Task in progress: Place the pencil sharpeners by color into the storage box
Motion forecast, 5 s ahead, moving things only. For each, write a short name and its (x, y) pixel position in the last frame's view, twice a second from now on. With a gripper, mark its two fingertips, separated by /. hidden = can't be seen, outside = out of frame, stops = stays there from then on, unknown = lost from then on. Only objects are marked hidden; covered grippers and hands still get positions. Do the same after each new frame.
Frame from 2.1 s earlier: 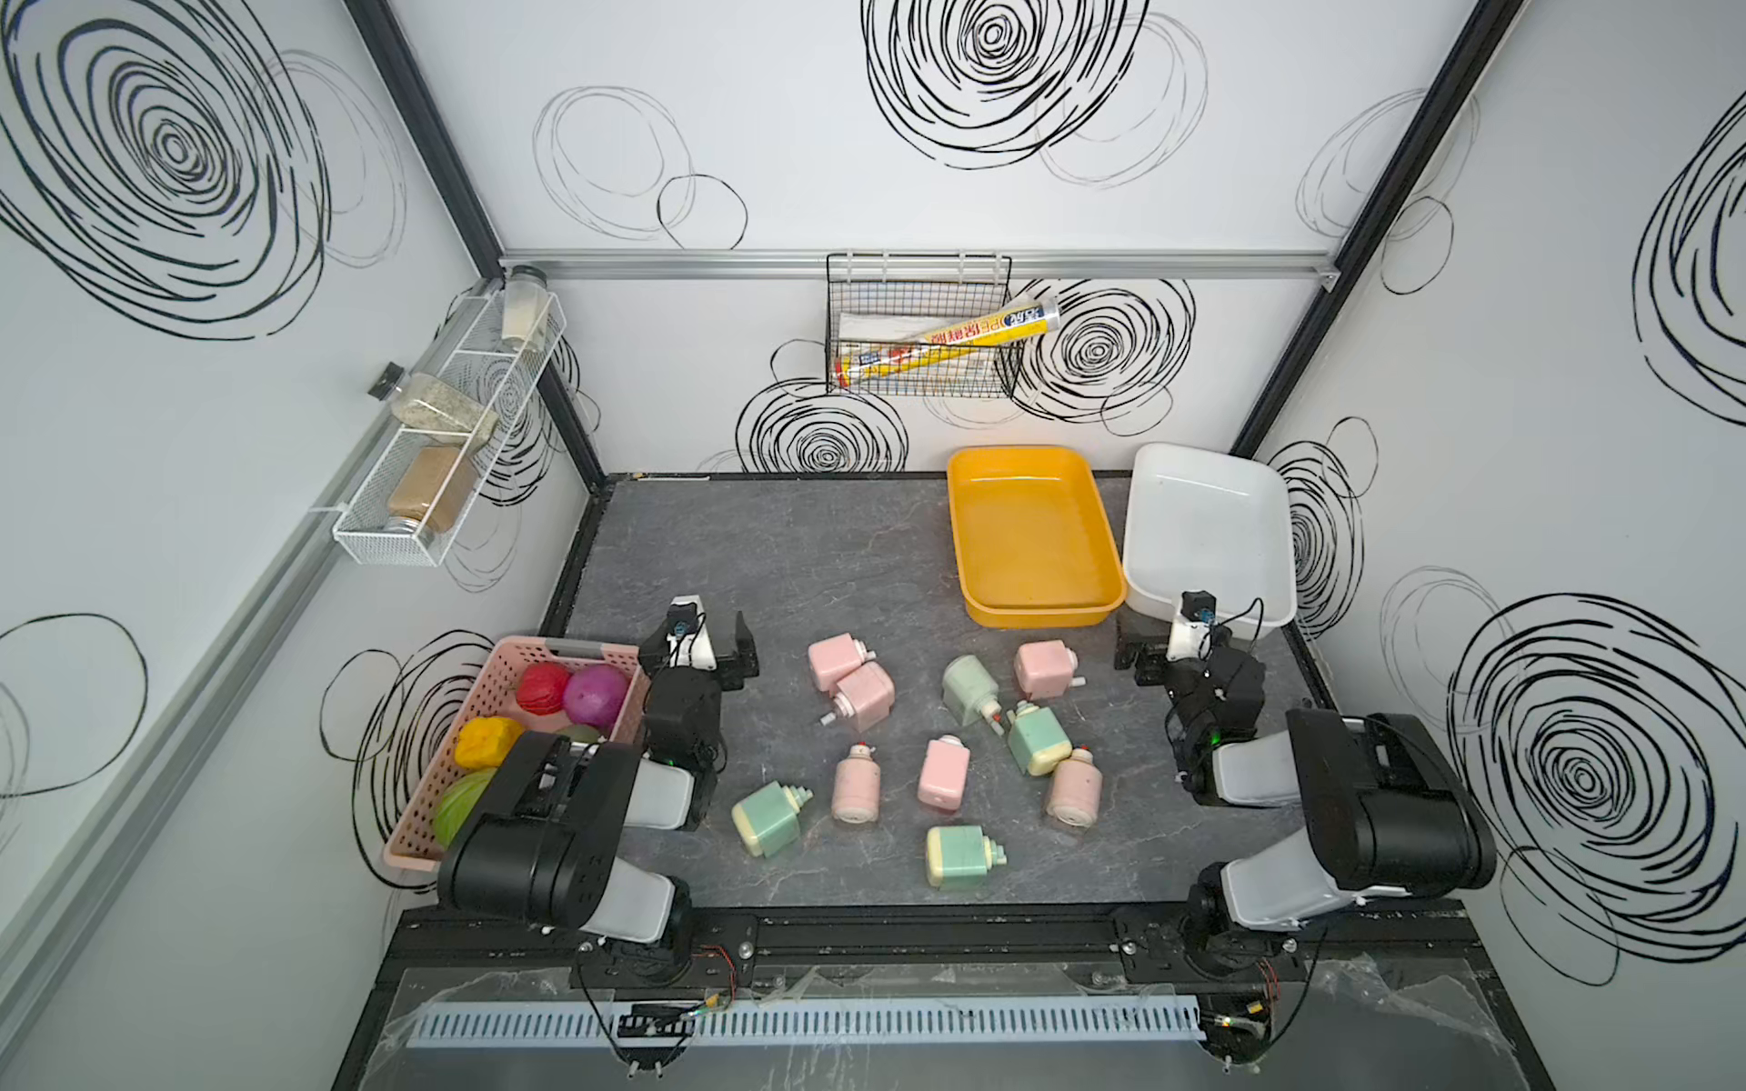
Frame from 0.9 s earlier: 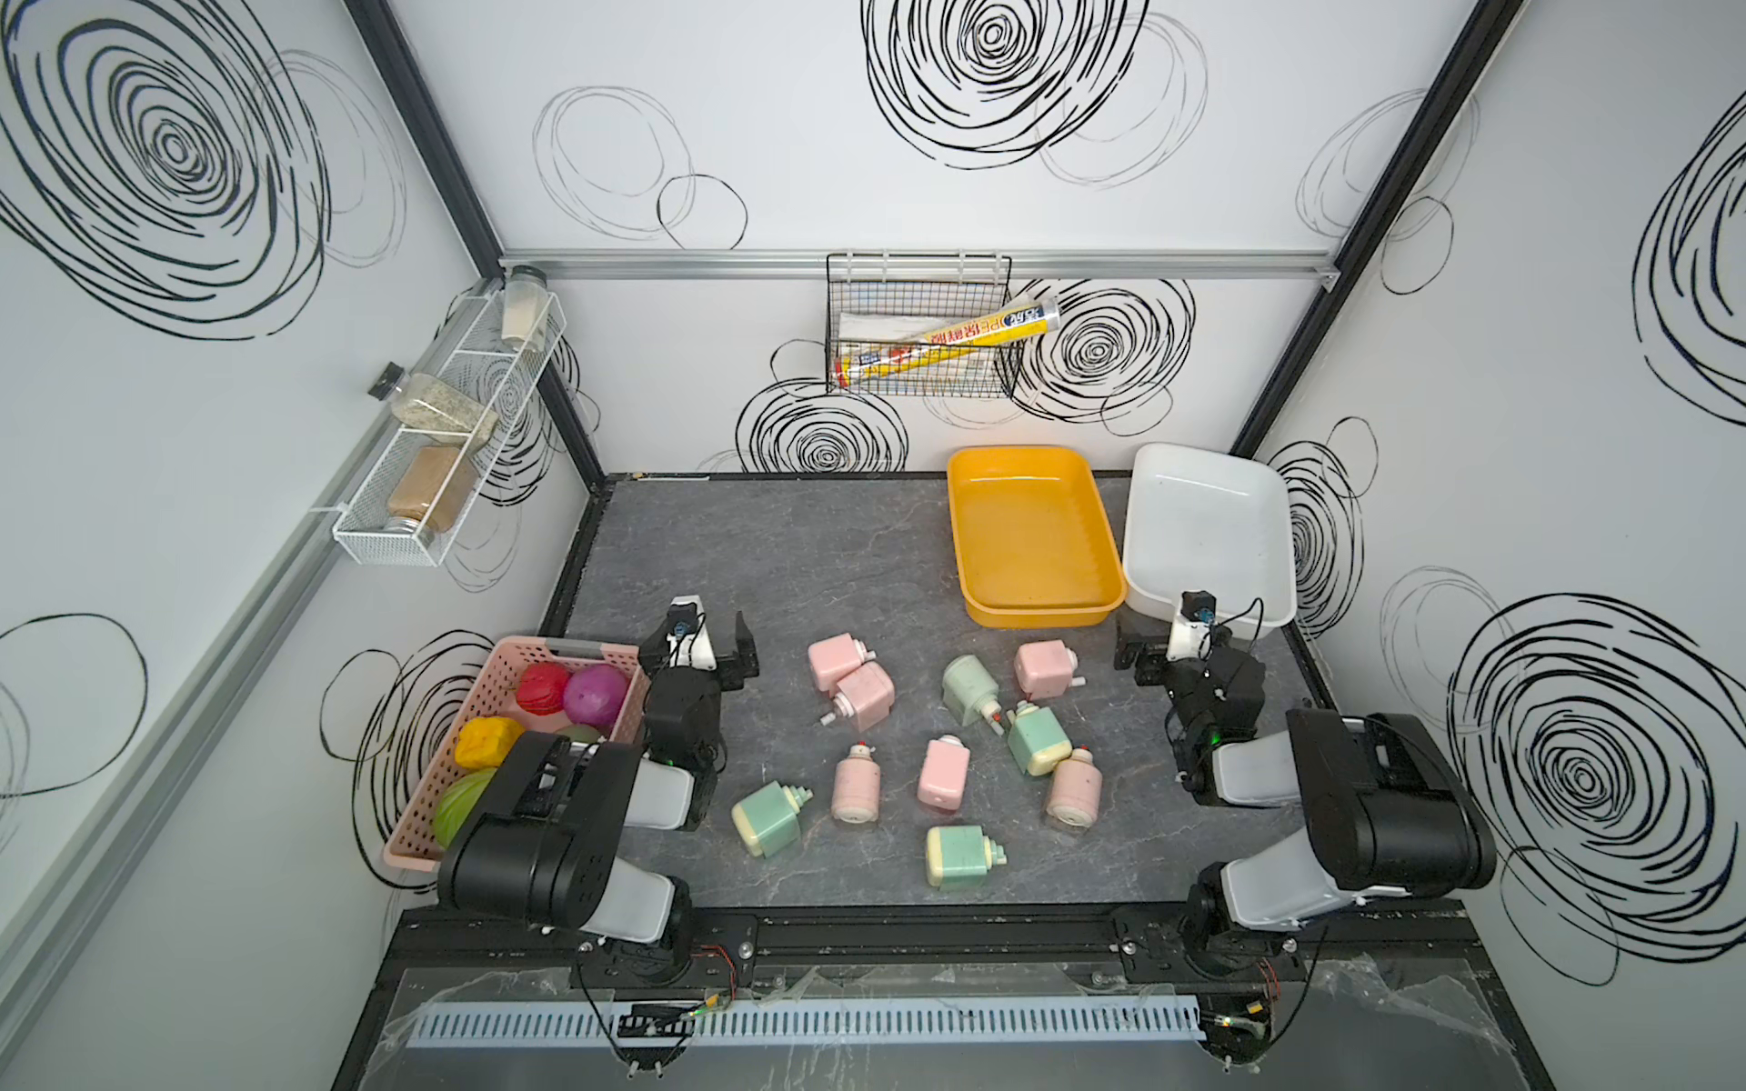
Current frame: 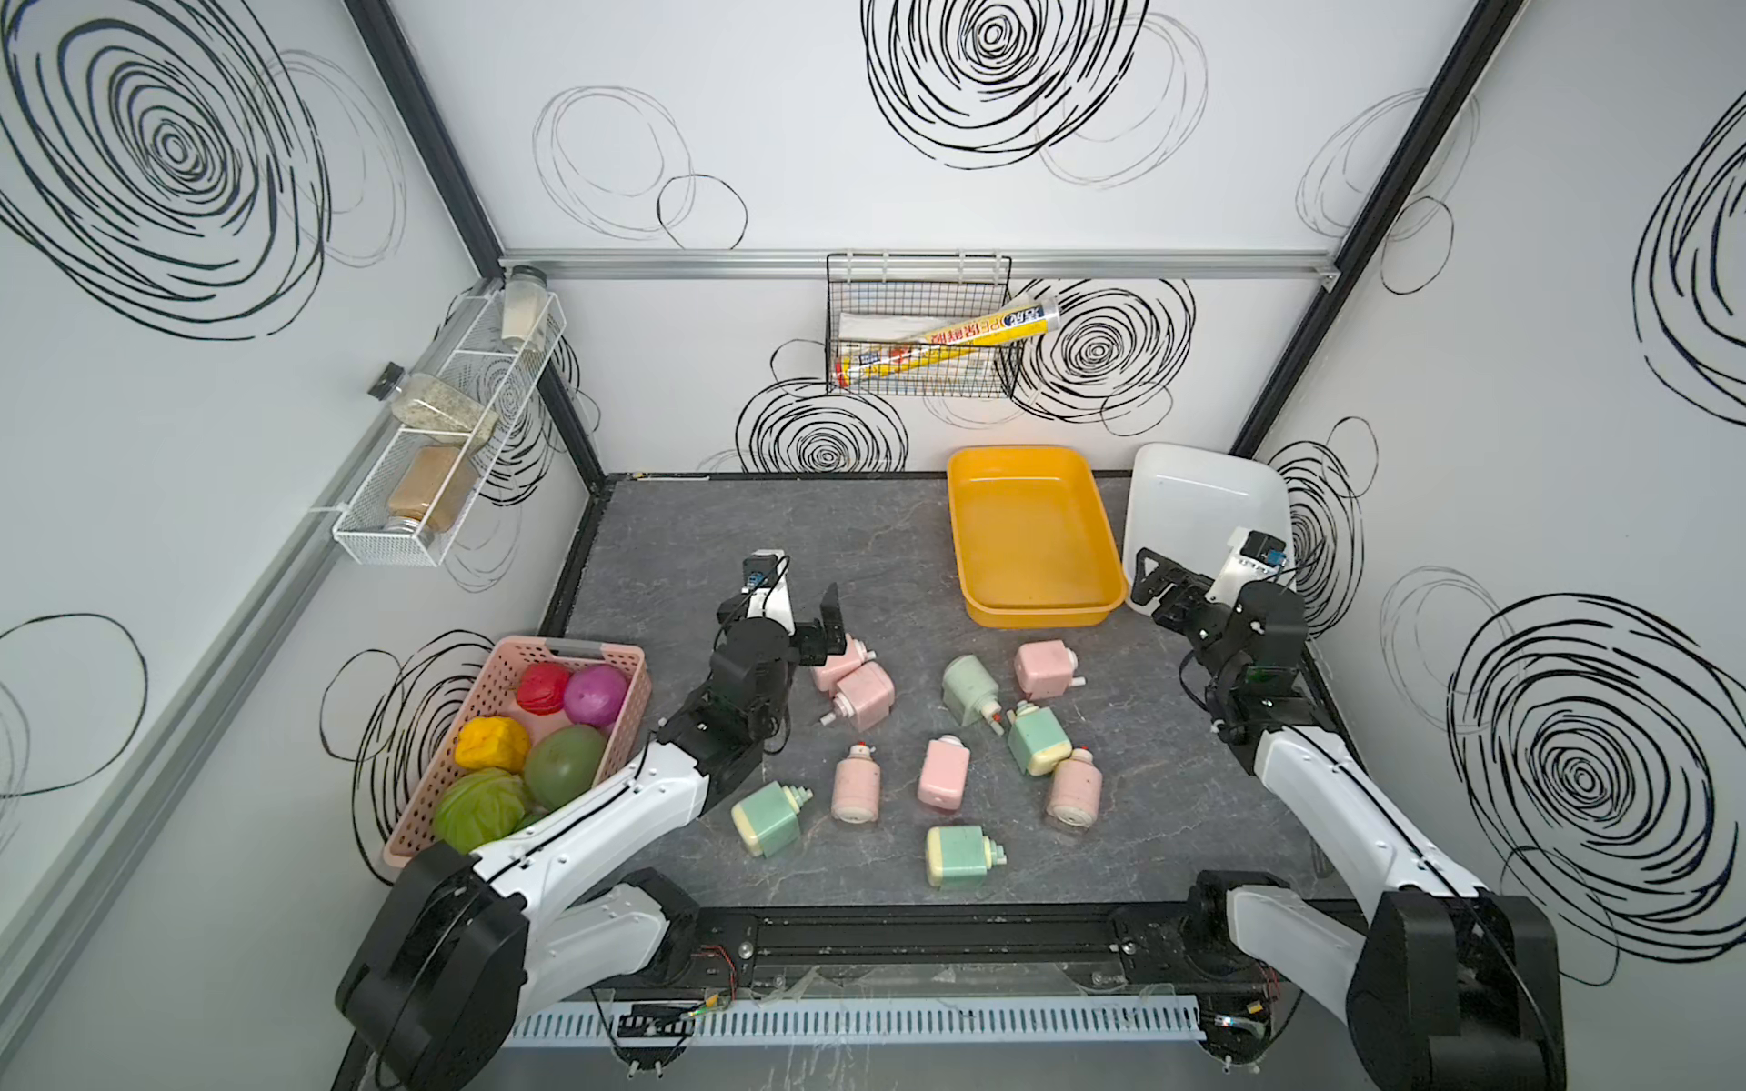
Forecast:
yellow storage box: (1034, 535) (1034, 535) (1025, 535) (991, 538) (957, 541) (905, 543) (834, 543) (807, 546) (802, 548) (797, 548) (770, 548)
left gripper: (758, 584)/(832, 581) (756, 581)/(827, 586) (748, 587)/(815, 595) (740, 590)/(804, 596) (733, 593)/(792, 597) (731, 597)/(785, 601) (735, 601)/(783, 608) (735, 604)/(778, 616) stops
right gripper: (1132, 584)/(1149, 551) (1088, 606)/(1105, 586) (1079, 604)/(1095, 588) (1065, 580)/(1078, 565) (1050, 556)/(1062, 542) (1009, 533)/(1018, 520) (938, 512)/(944, 500) (923, 530)/(926, 511) (921, 550)/(922, 527) (904, 553)/(907, 534) (875, 549)/(879, 532)

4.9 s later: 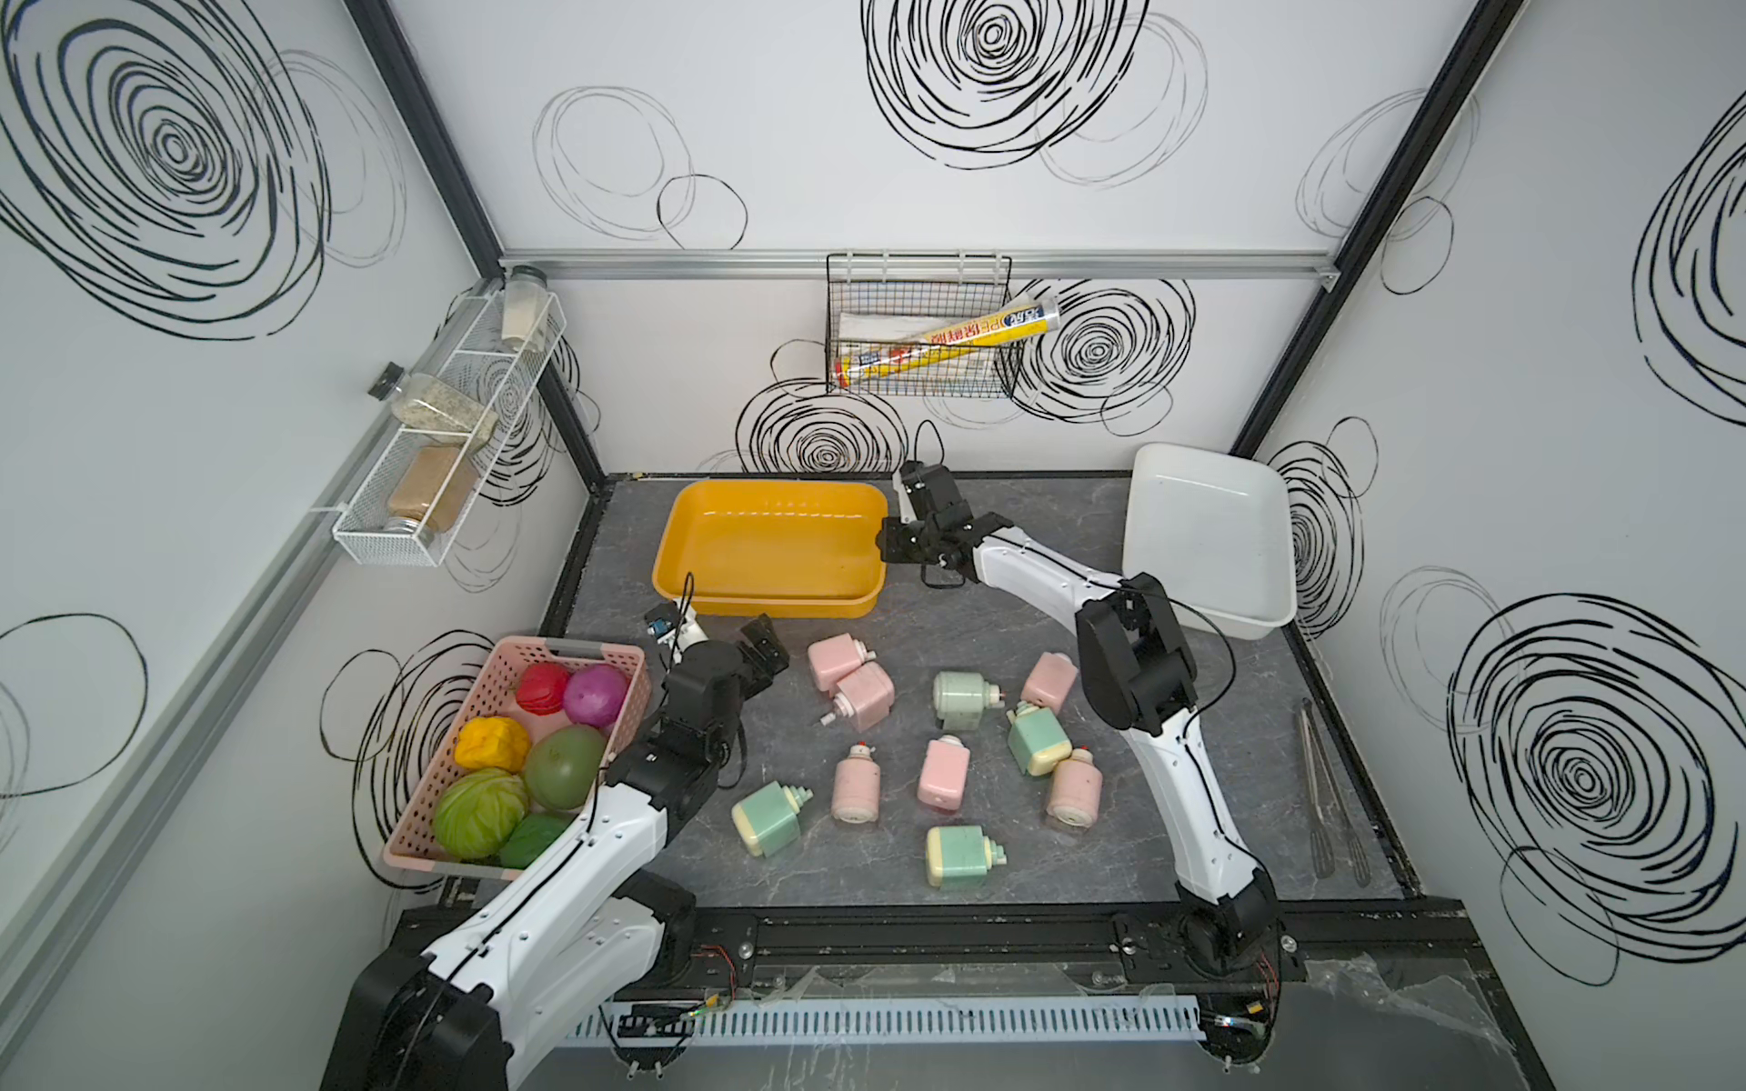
white storage box: (1209, 537) (1209, 537) (1209, 537) (1209, 537) (1209, 537) (1206, 535) (1206, 535) (1206, 535) (1149, 537) (1121, 536) (1094, 535)
left gripper: (728, 606)/(769, 616) (734, 606)/(775, 619) (745, 611)/(791, 622) (758, 613)/(806, 623) (770, 616)/(821, 624) (775, 619)/(824, 627) (769, 619)/(818, 628) stops
right gripper: (878, 548)/(881, 532) (865, 551)/(873, 532) (993, 535)/(1004, 510) (1079, 568)/(1083, 542) (1166, 602)/(1163, 573) (1192, 619)/(1187, 592) (1192, 611)/(1186, 590) (1192, 606)/(1190, 592) (1192, 606)/(1190, 592) (1188, 593)/(1188, 579) (1184, 580)/(1187, 567)

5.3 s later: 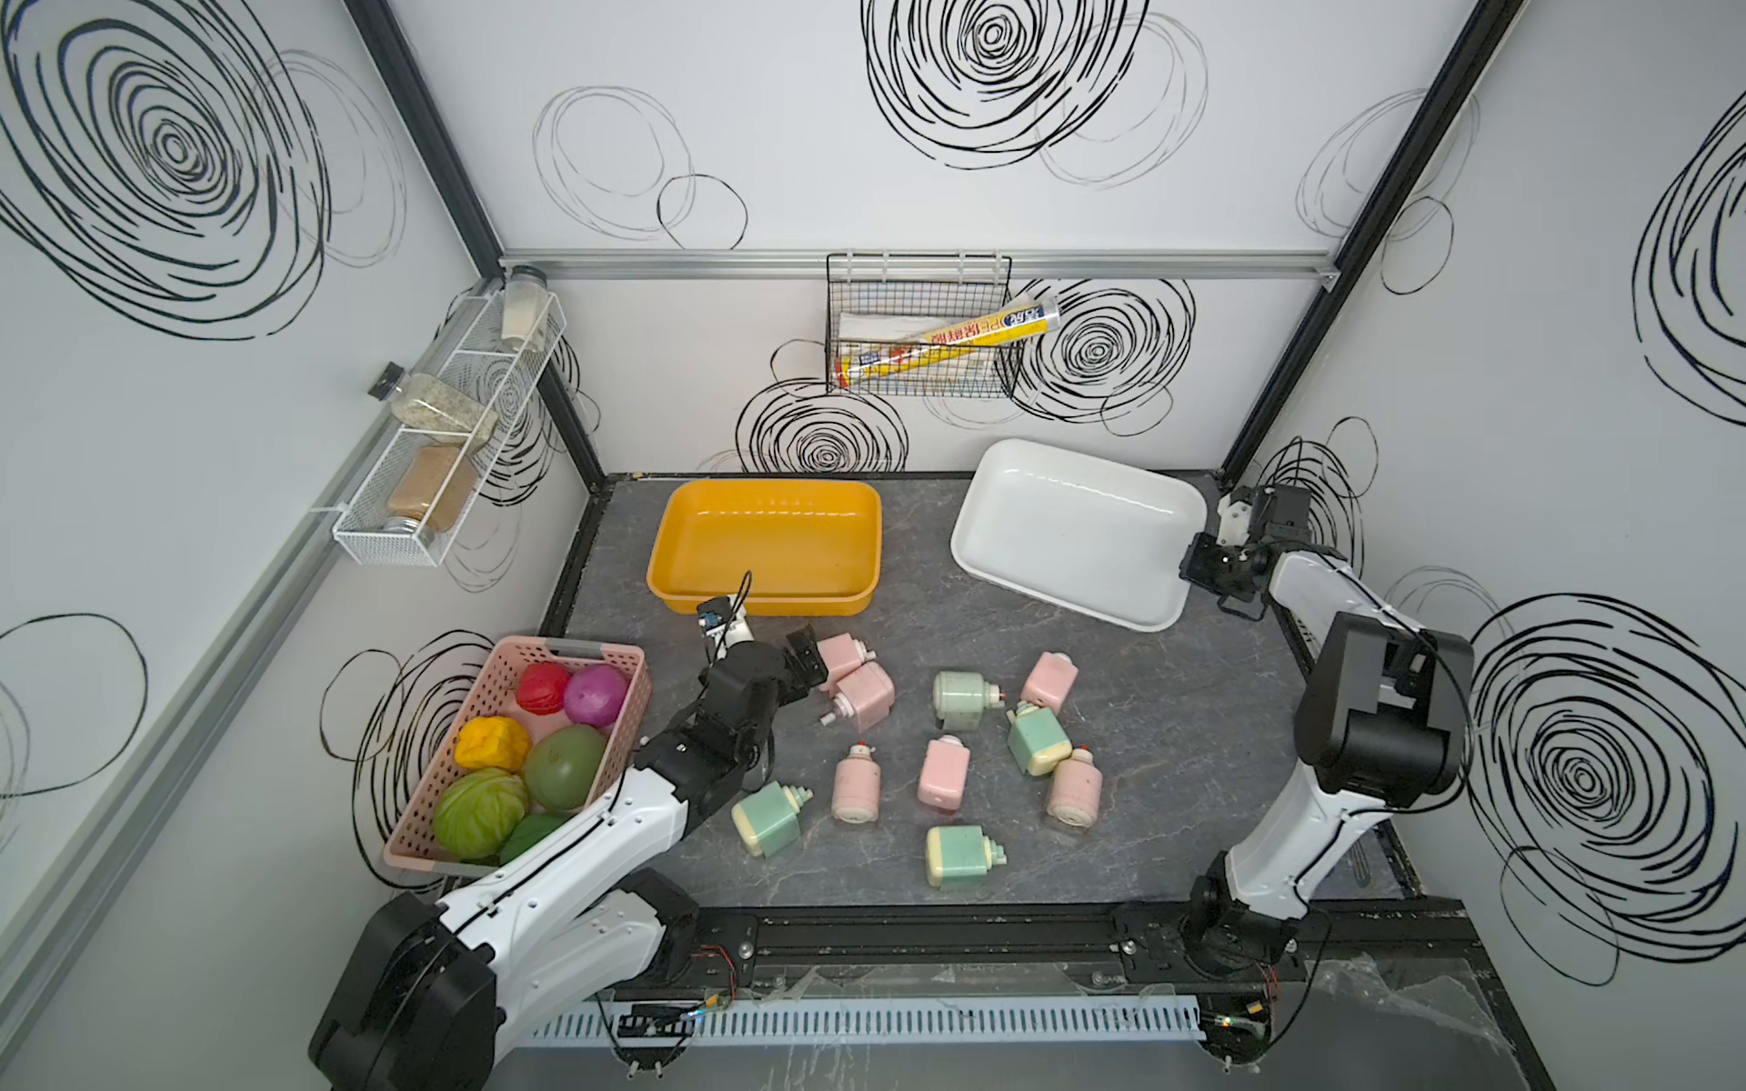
white storage box: (1078, 535) (1040, 549) (1018, 551) (1007, 551) stops
left gripper: (764, 619)/(810, 625) (773, 618)/(821, 626) (776, 613)/(826, 621) (777, 611)/(827, 619) (777, 611)/(827, 619) (777, 611)/(827, 619) (817, 626)/(869, 637) (869, 655)/(916, 677) (904, 682)/(942, 715) stops
right gripper: (1181, 573)/(1187, 559) (1139, 555)/(1141, 542) (1109, 544)/(1109, 530) (1098, 543)/(1098, 529) (1084, 549)/(1089, 529) (1083, 554)/(1092, 524) (1092, 582)/(1100, 552) (1077, 633)/(1085, 604) (1047, 675)/(1058, 644) (1041, 670)/(1054, 638) (1056, 675)/(1068, 644)

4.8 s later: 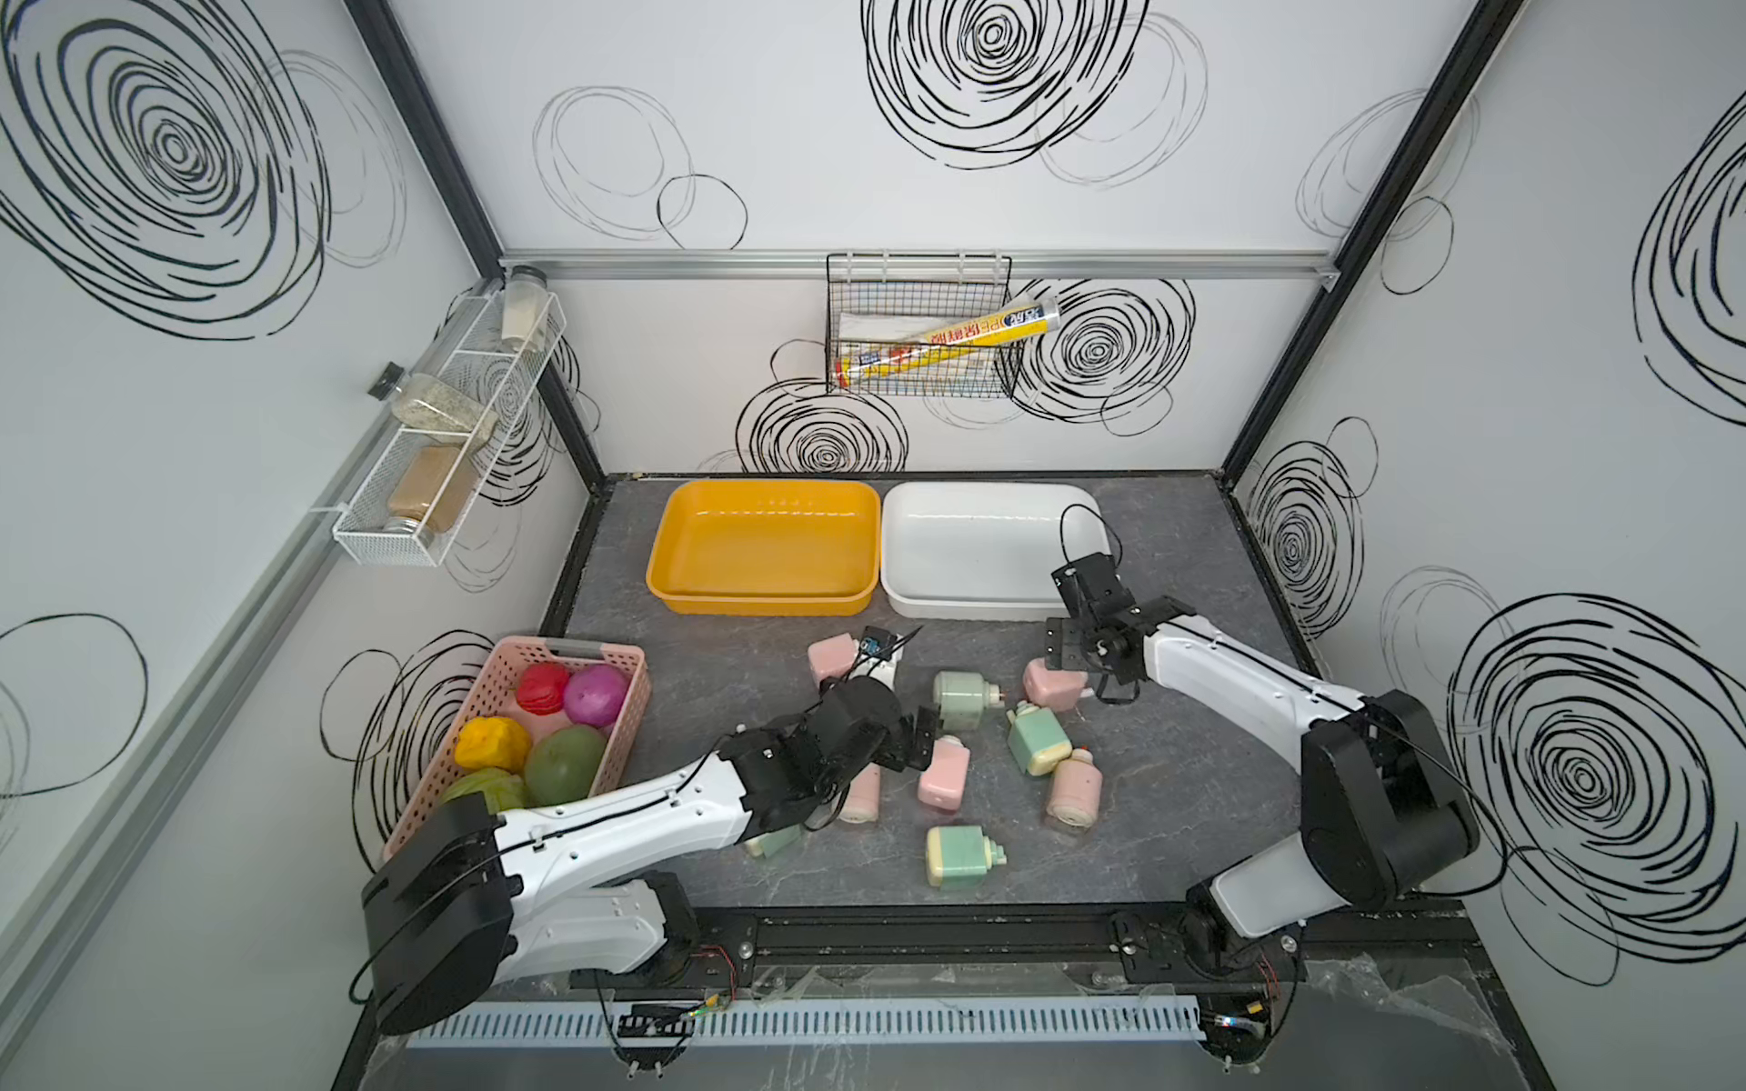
pink pencil sharpener: (1053, 682) (1061, 701) (1061, 701) (1061, 701) (1061, 703) (1062, 698) (1064, 696) (1063, 669) (1061, 625) (1073, 547) (1072, 528)
left gripper: (906, 682)/(944, 712) (906, 682)/(944, 709) (906, 681)/(944, 708) (906, 679)/(944, 706) (906, 679)/(942, 706) (905, 679)/(938, 706) (903, 677)/(936, 704) (894, 647)/(926, 672) (878, 598)/(915, 618) (869, 543)/(904, 556) (890, 521)/(919, 532)
right gripper: (1048, 668)/(1064, 641) (1069, 685)/(1075, 649) (1063, 705)/(1068, 668) (1056, 726)/(1061, 687) (1042, 721)/(1048, 683) (1034, 711)/(1066, 682) (1036, 705)/(1078, 684) (1041, 680)/(1078, 656) (1047, 641)/(1073, 609) (1058, 563)/(1085, 532) (1053, 541)/(1089, 521)

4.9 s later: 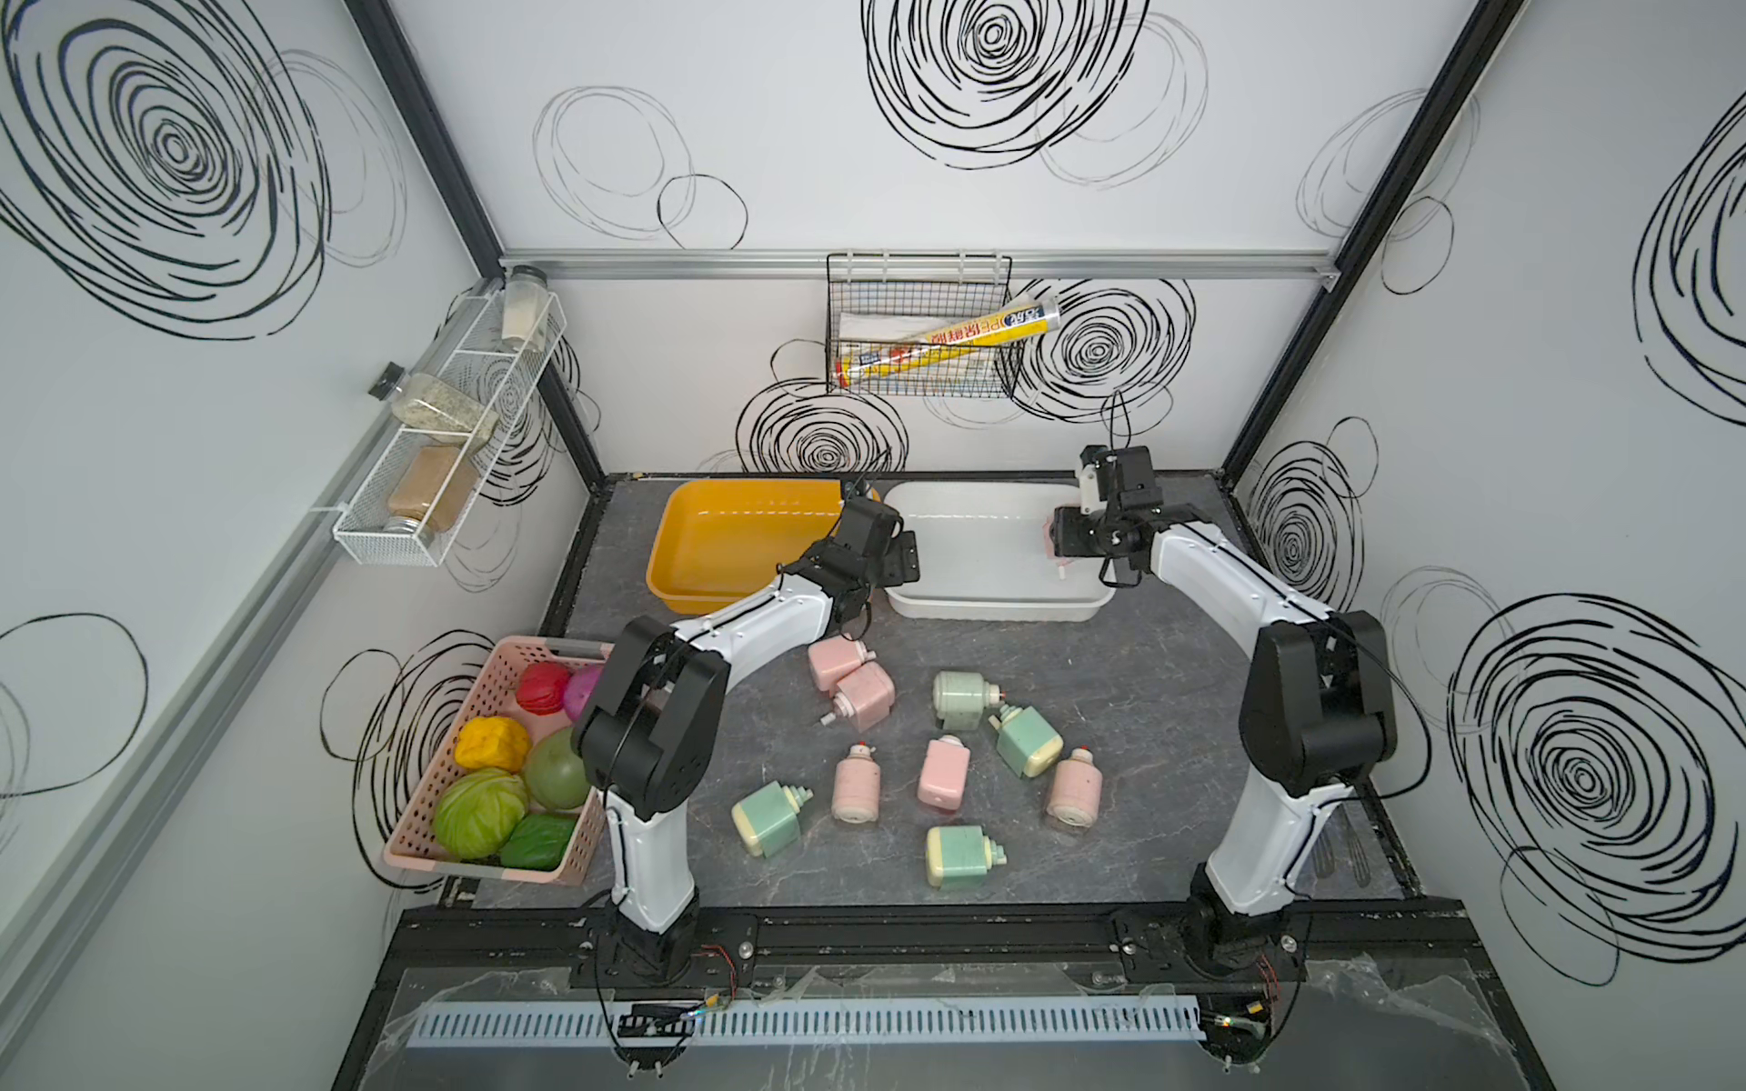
right gripper: (1056, 545)/(1091, 524) (1039, 521)/(1080, 510) (1037, 528)/(1078, 517) (1035, 525)/(1075, 514) (1035, 526)/(1078, 515) (1036, 528)/(1081, 519) (1033, 531)/(1087, 521) (1044, 536)/(1080, 510) (1065, 572)/(1084, 538) (1082, 623)/(1093, 587) (1048, 690)/(1042, 657)

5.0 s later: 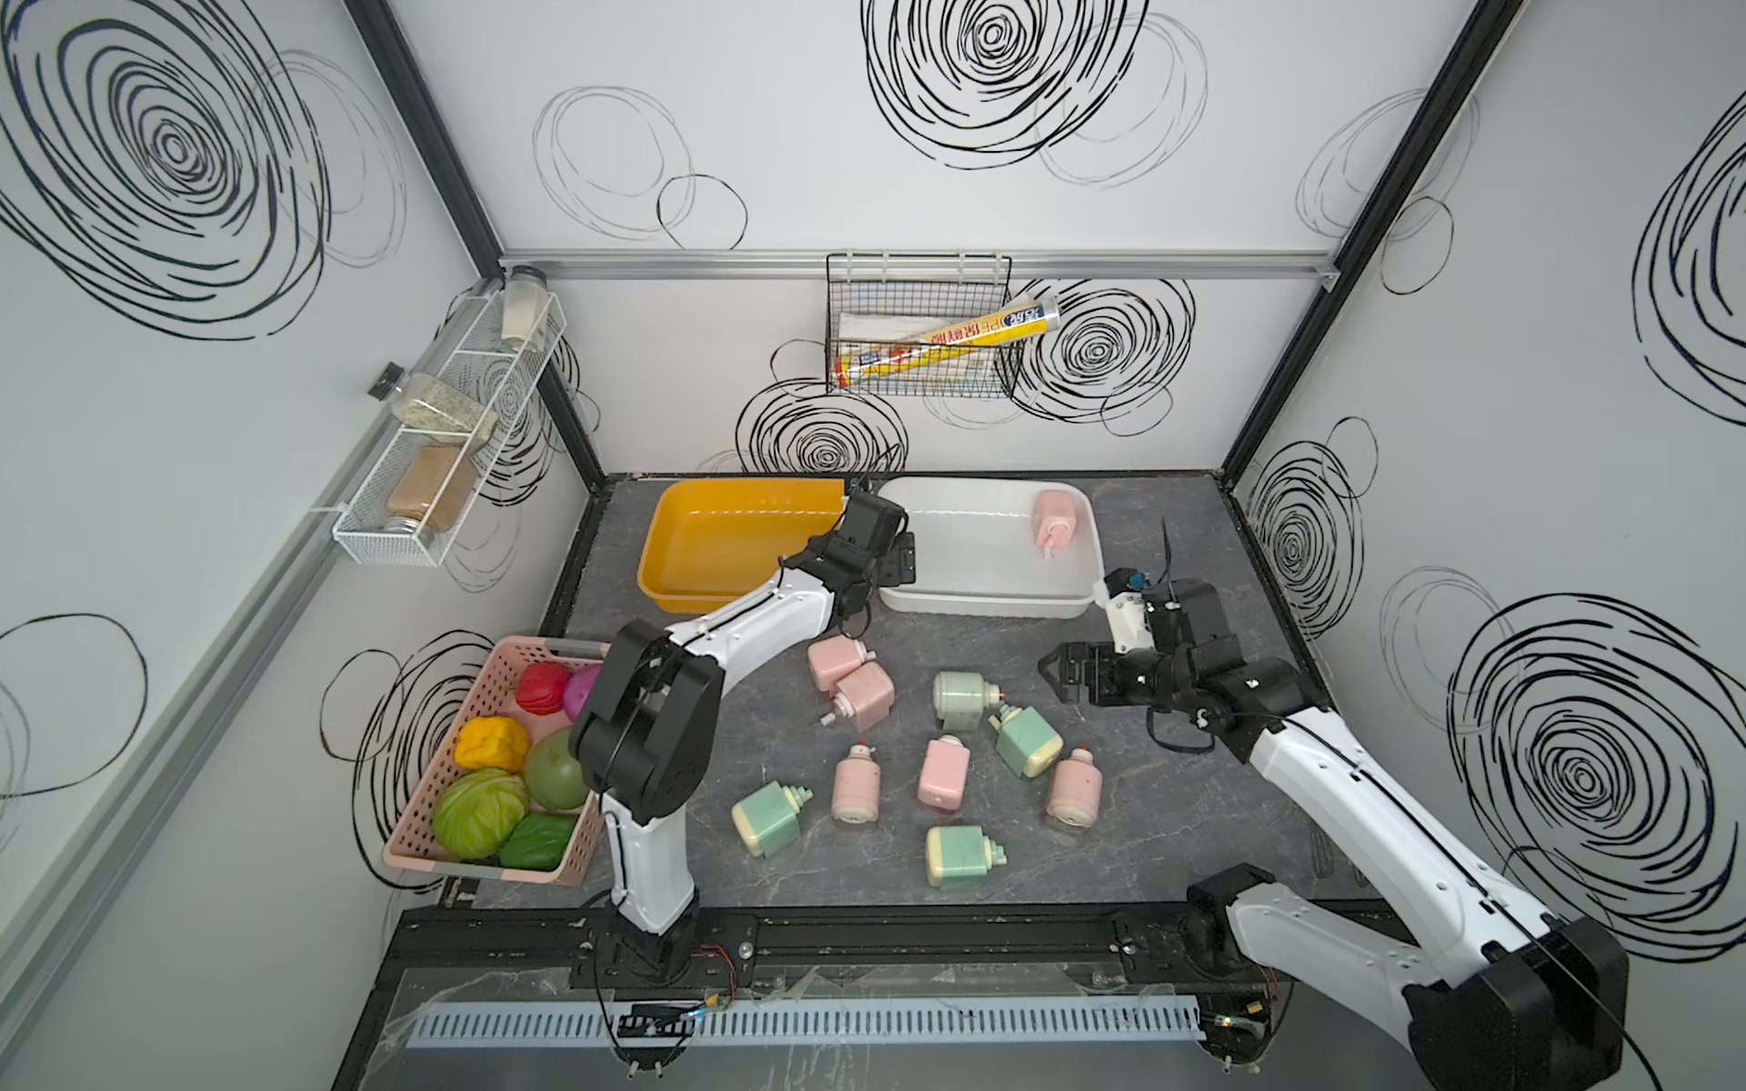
pink pencil sharpener: (944, 772) (944, 772) (944, 772) (944, 772) (944, 772) (944, 772) (942, 770) (932, 745) (950, 728) stops
left gripper: (884, 526)/(917, 537) (879, 642)/(928, 660) (896, 740)/(943, 761) (909, 774)/(964, 795) (913, 773)/(976, 790) (916, 770)/(972, 784) (917, 767)/(966, 780) (908, 738)/(950, 762) (928, 714)/(955, 752) (941, 705)/(950, 754) (946, 709)/(947, 763)
right gripper: (1048, 690)/(1042, 657) (1029, 708)/(1022, 676) (1030, 705)/(1022, 673) (1031, 704)/(1023, 671) (1031, 704)/(1023, 671) (1031, 704)/(1023, 671) (1031, 704)/(1023, 671) (1033, 713)/(1019, 675) (1045, 730)/(1013, 683) (1025, 747)/(1020, 700) (1000, 767)/(999, 703)

